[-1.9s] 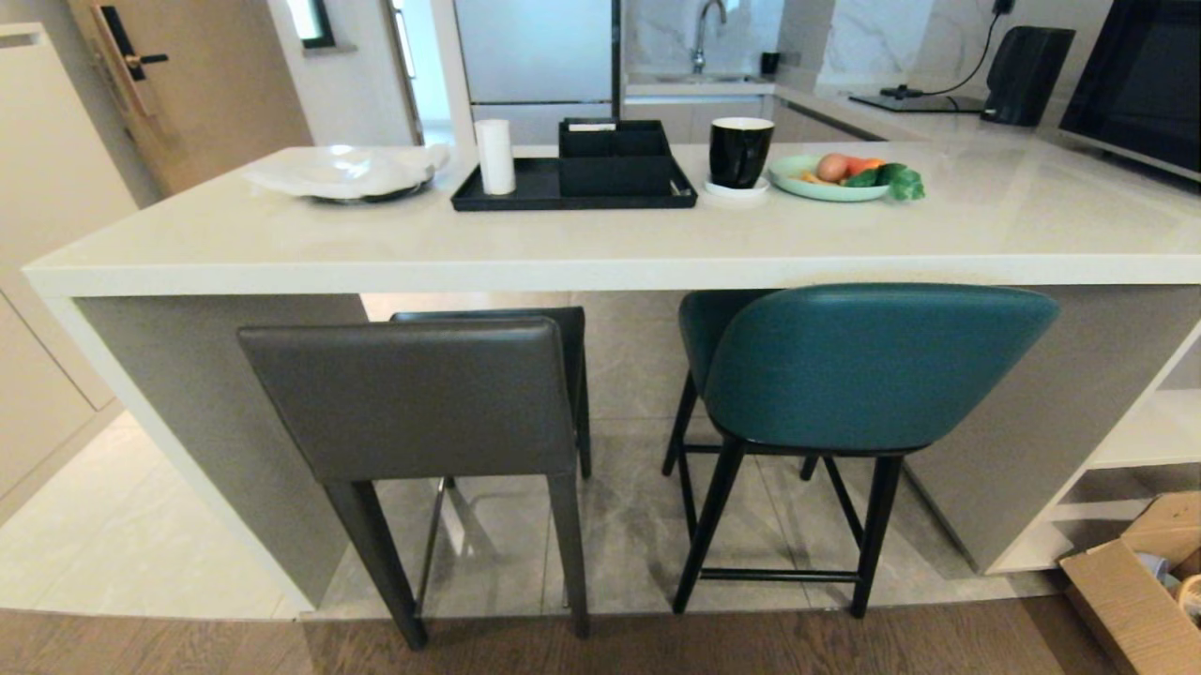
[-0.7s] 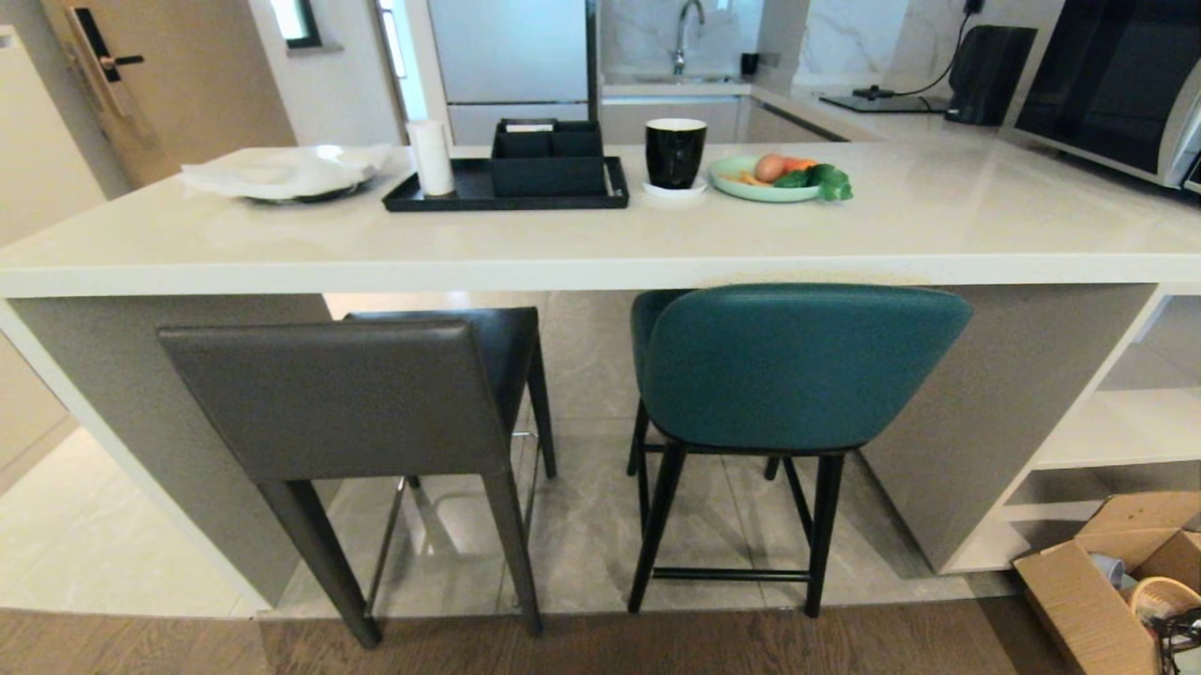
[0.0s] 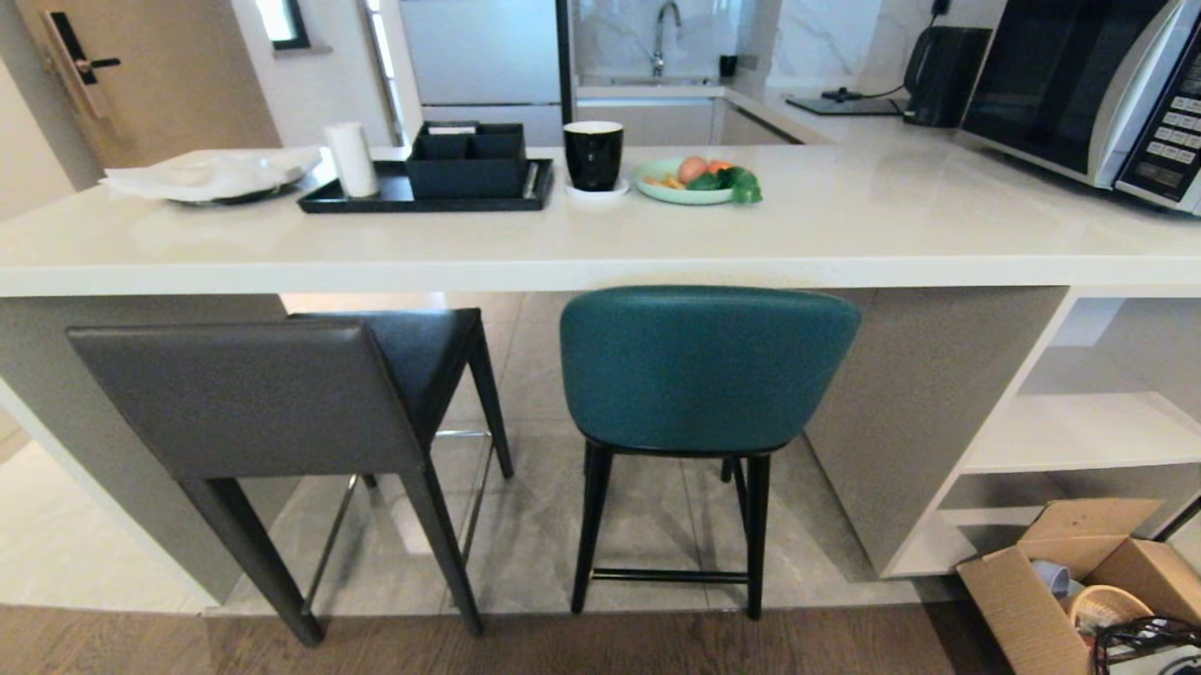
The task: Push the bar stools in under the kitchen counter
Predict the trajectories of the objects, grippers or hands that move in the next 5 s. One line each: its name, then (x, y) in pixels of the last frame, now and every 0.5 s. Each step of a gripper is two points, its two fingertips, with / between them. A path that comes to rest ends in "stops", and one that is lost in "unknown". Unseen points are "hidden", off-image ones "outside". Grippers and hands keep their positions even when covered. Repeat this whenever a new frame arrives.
teal bar stool: (696, 403) (631, 403) (623, 403) (627, 448) (634, 501) (640, 531) (644, 521) (648, 495) (657, 521) (667, 560) (680, 599)

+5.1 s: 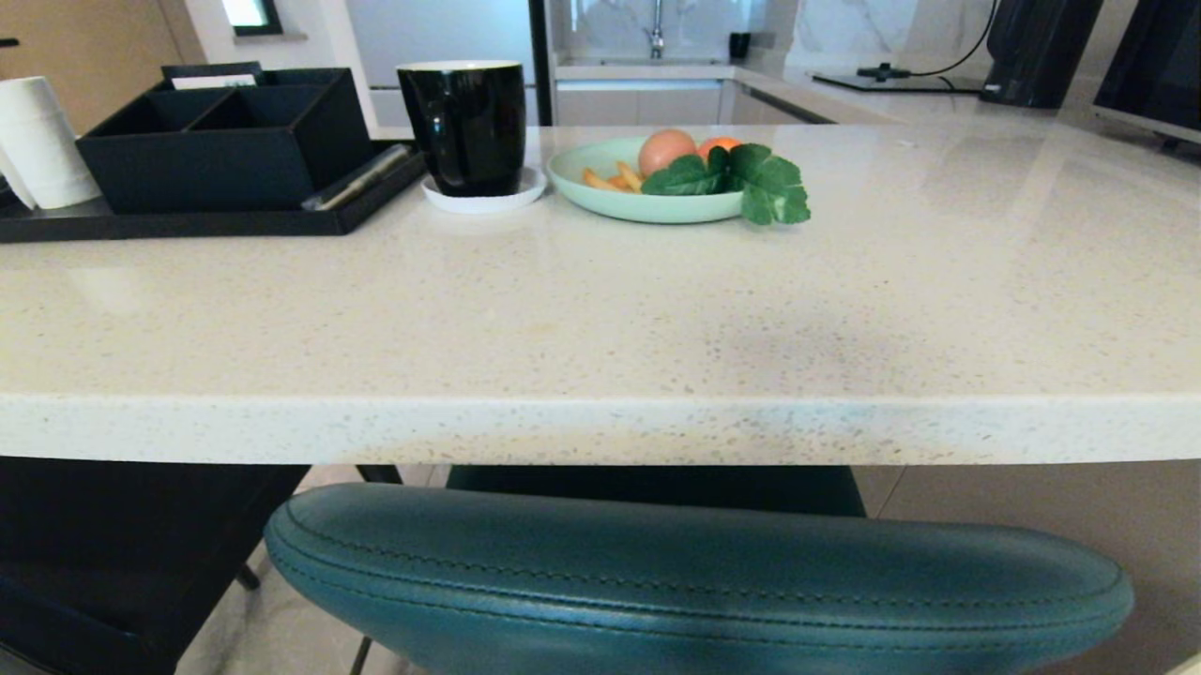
robot's left gripper: outside outside outside (111, 583)/(115, 583) (226, 504)/(229, 504) (310, 469)/(314, 469) (376, 496)/(379, 496) (375, 466)/(378, 466) (394, 437)/(397, 437) (408, 412)/(411, 412) (400, 380)/(403, 380)
robot's right gripper: outside outside outside outside (1119, 633)/(1121, 633) (1051, 583)/(1053, 583) (1001, 517)/(1003, 517) (954, 493)/(956, 492) (915, 464)/(916, 463) (897, 435)/(898, 435) (896, 406)/(898, 406)

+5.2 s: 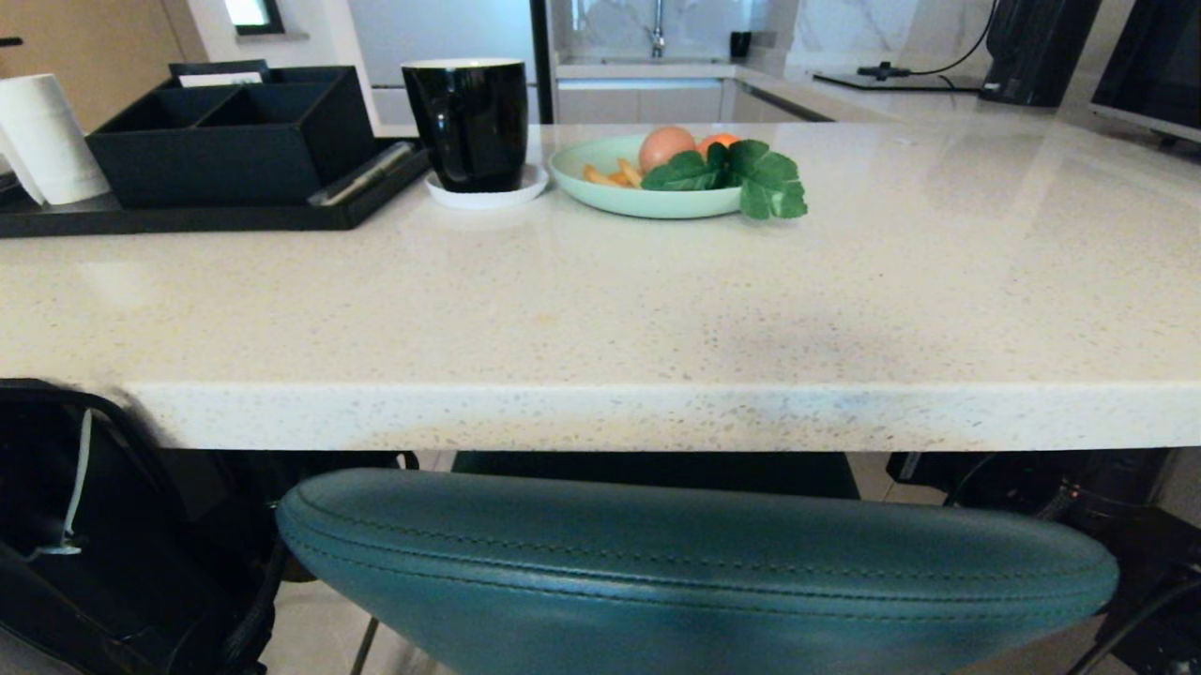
teal bar stool: (683, 587) (683, 587) (686, 597) (691, 608) (690, 602) (689, 574) (689, 550) (693, 558) stops
robot's left gripper: (400, 370)/(403, 370) (404, 363)/(407, 363) (442, 401)/(445, 401) (439, 433)/(442, 433) (440, 441)/(443, 441) (444, 449)/(447, 449) (445, 451)/(447, 451) (451, 449)/(453, 449) (449, 476)/(452, 476) (449, 481)/(452, 481) (457, 472)/(460, 473)
robot's right gripper: (896, 399)/(898, 399) (892, 398)/(894, 398) (882, 426)/(883, 426) (886, 441)/(888, 441) (885, 445)/(887, 445) (885, 450)/(887, 450) (883, 451)/(885, 451) (882, 468)/(885, 468) (869, 458)/(871, 457) (870, 468)/(871, 468) (887, 479)/(889, 479)

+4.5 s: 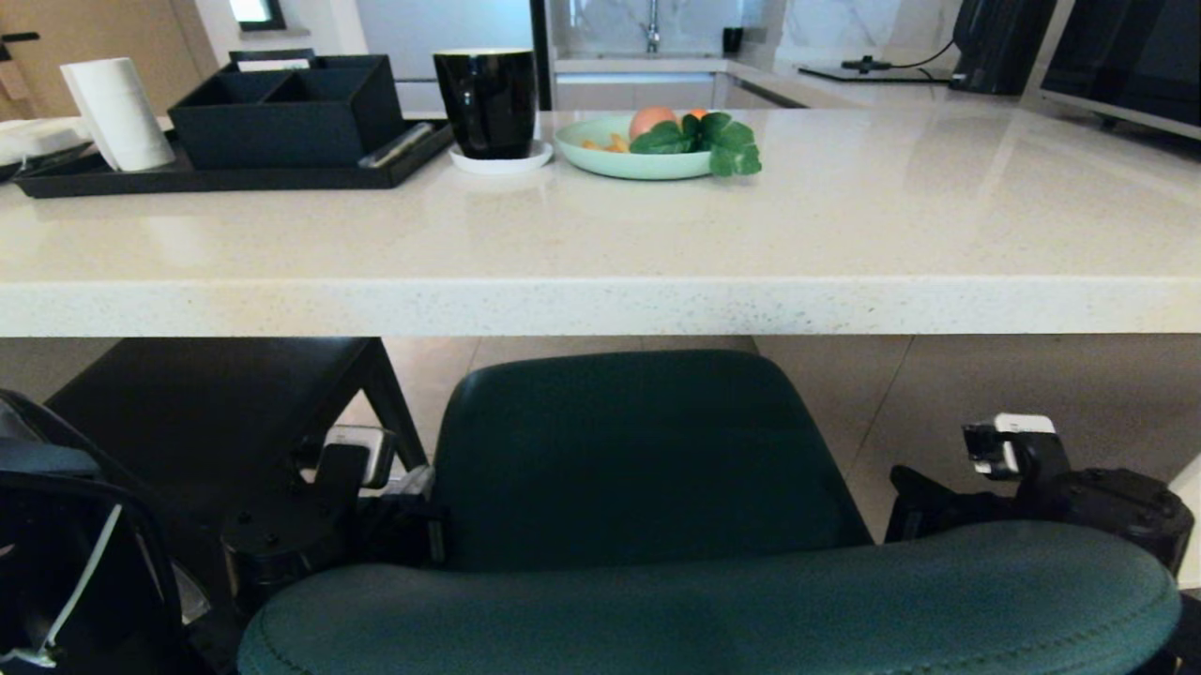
teal bar stool: (685, 570) (689, 561) (692, 552) (686, 544) (681, 536) (669, 526) (658, 509) (677, 497) (687, 493) (696, 498) (712, 510)
robot's left gripper: (450, 479)/(453, 480) (456, 472)/(459, 472) (457, 463)/(460, 463) (457, 463)/(459, 463) (455, 458)/(458, 458) (437, 432)/(440, 432) (428, 404)/(430, 404) (427, 365)/(429, 365) (445, 352)/(448, 352) (471, 310)/(474, 310) (502, 356)/(505, 357)
robot's right gripper: (872, 471)/(874, 471) (886, 478)/(888, 478) (878, 466)/(880, 466) (877, 468)/(879, 468) (871, 461)/(873, 460) (857, 438)/(859, 438) (857, 423)/(859, 423) (860, 434)/(862, 434) (861, 441)/(863, 441) (869, 446)/(871, 446) (862, 453)/(864, 453)

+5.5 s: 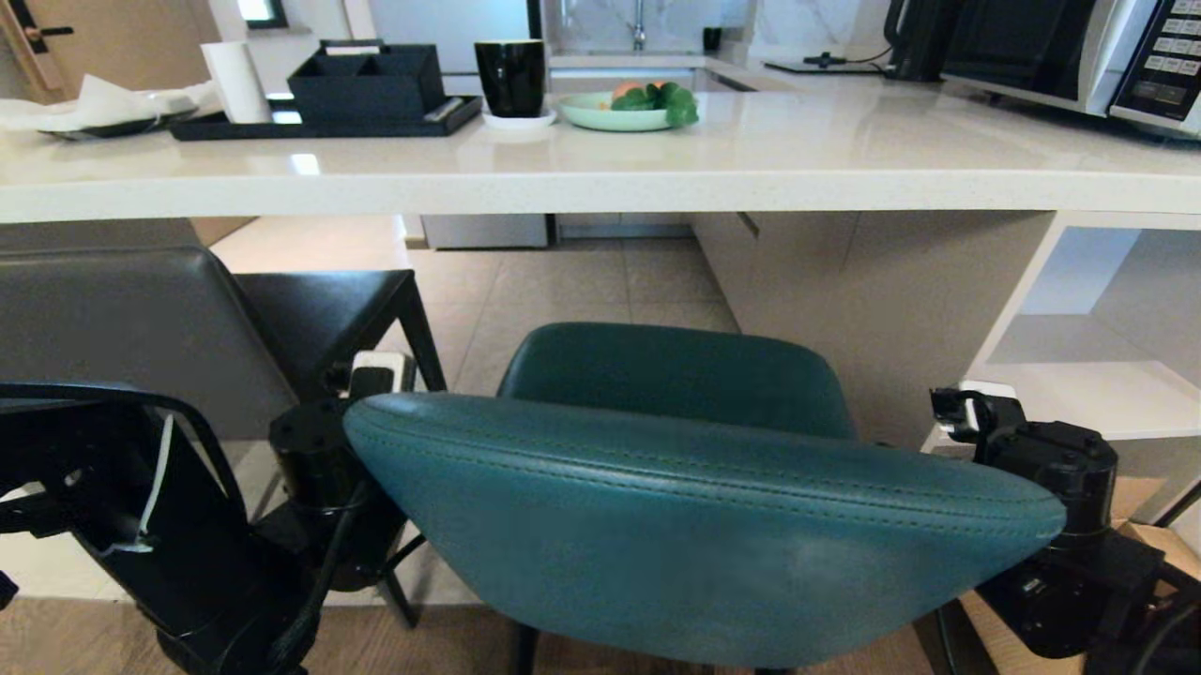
teal bar stool: (694, 512) (684, 522) (684, 518) (694, 514) (707, 513) (708, 510) (676, 507) (657, 509) (651, 502) (648, 490) (644, 478)
robot's left gripper: (479, 393)/(482, 393) (461, 414)/(464, 414) (466, 408)/(469, 409) (471, 402)/(474, 402) (484, 390)/(487, 390) (491, 390)/(493, 390) (472, 407)/(475, 407) (457, 418)/(460, 418) (453, 389)/(456, 389) stops
robot's right gripper: (844, 450)/(846, 450) (839, 454)/(841, 454) (842, 457)/(844, 457) (842, 463)/(843, 463) (844, 467)/(846, 467) (849, 472)/(851, 472) (823, 441)/(824, 441) (810, 441)/(812, 441) (819, 425)/(821, 425) stops

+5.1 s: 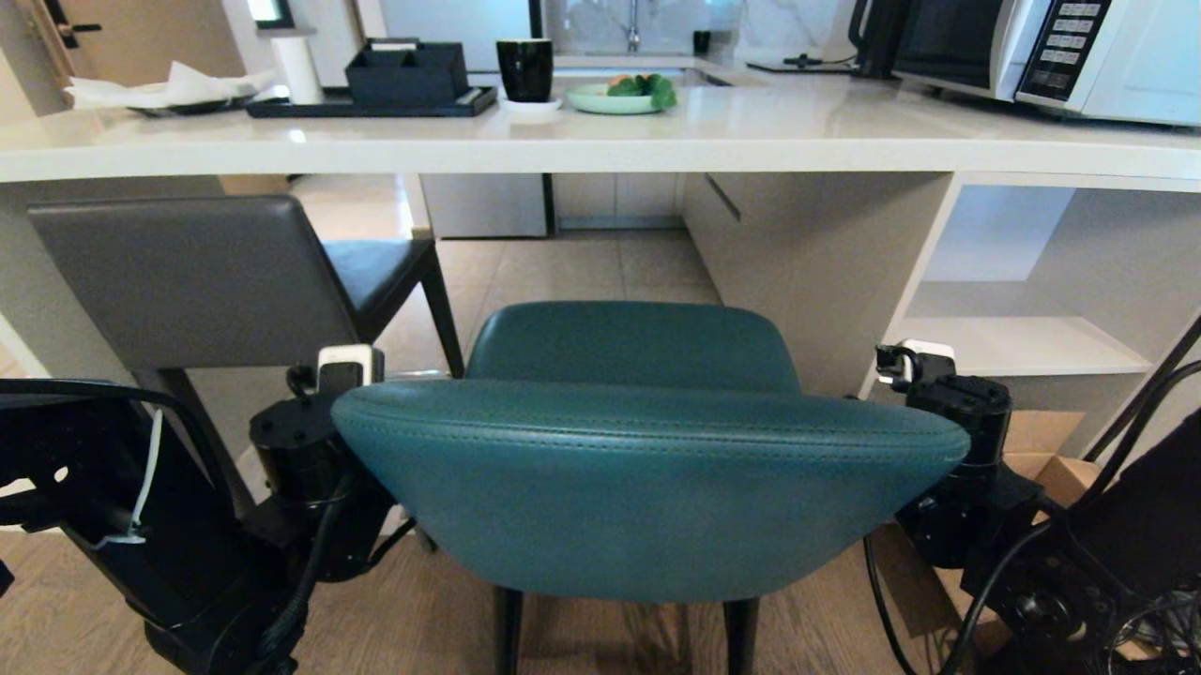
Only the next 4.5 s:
teal bar stool: (644, 474) (645, 471) (673, 479) (681, 483) (647, 487) (638, 490) (634, 497) stops
robot's left gripper: (451, 388)/(454, 388) (453, 388)/(456, 388) (468, 380)/(470, 380) (470, 382)/(473, 382) (452, 406)/(454, 406) (444, 406)/(447, 407) (434, 418)/(437, 418) (432, 405)/(435, 405) (400, 380)/(403, 380) (325, 357)/(328, 356)
robot's right gripper: (814, 420)/(815, 420) (815, 423)/(816, 423) (833, 448)/(835, 448) (832, 448)/(834, 448) (801, 433)/(803, 433) (796, 430)/(798, 430) (800, 430)/(802, 430) (822, 428)/(824, 428) (846, 398)/(847, 398) (910, 362)/(912, 362)

